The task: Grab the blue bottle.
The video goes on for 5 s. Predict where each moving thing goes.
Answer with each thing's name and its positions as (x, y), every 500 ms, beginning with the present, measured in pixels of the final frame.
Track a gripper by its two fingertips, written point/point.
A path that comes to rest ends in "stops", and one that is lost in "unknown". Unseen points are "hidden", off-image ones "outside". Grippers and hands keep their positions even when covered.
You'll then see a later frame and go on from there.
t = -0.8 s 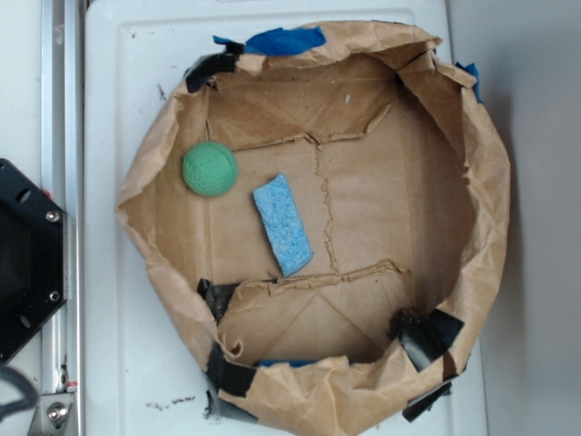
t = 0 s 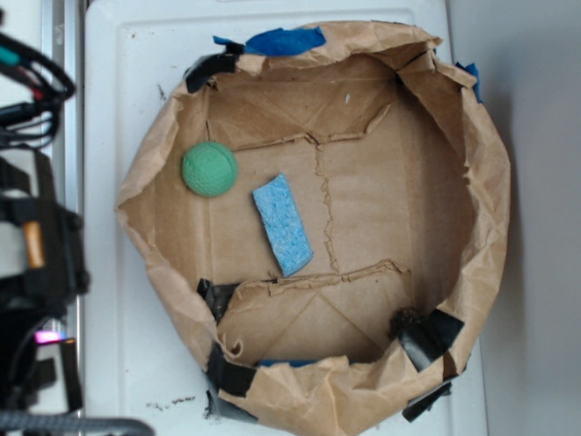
robot's right gripper: (45, 234)/(51, 378) (207, 215)/(211, 343) (277, 221)/(271, 328) (308, 219)/(307, 306) (296, 289)/(292, 378) (287, 330)/(283, 422) (292, 327)/(292, 414) (315, 327)/(317, 413) (319, 339)/(317, 424) (303, 354)/outside (316, 364)/outside

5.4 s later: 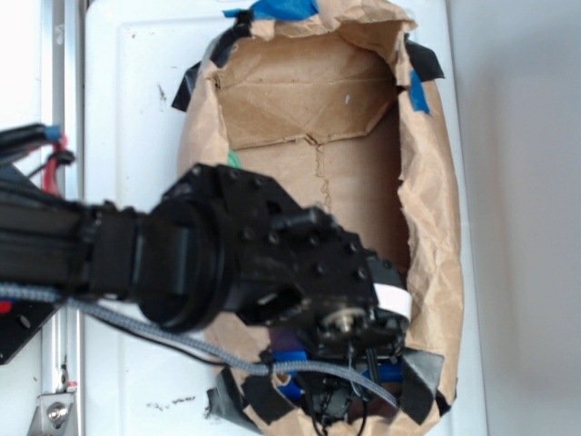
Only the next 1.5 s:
blue plastic bottle: (345, 373) (350, 341) (356, 277) (362, 213)
robot's right gripper: (321, 360)/outside (319, 318)/(320, 388) (309, 297)/(312, 369) (337, 214)/(345, 300)

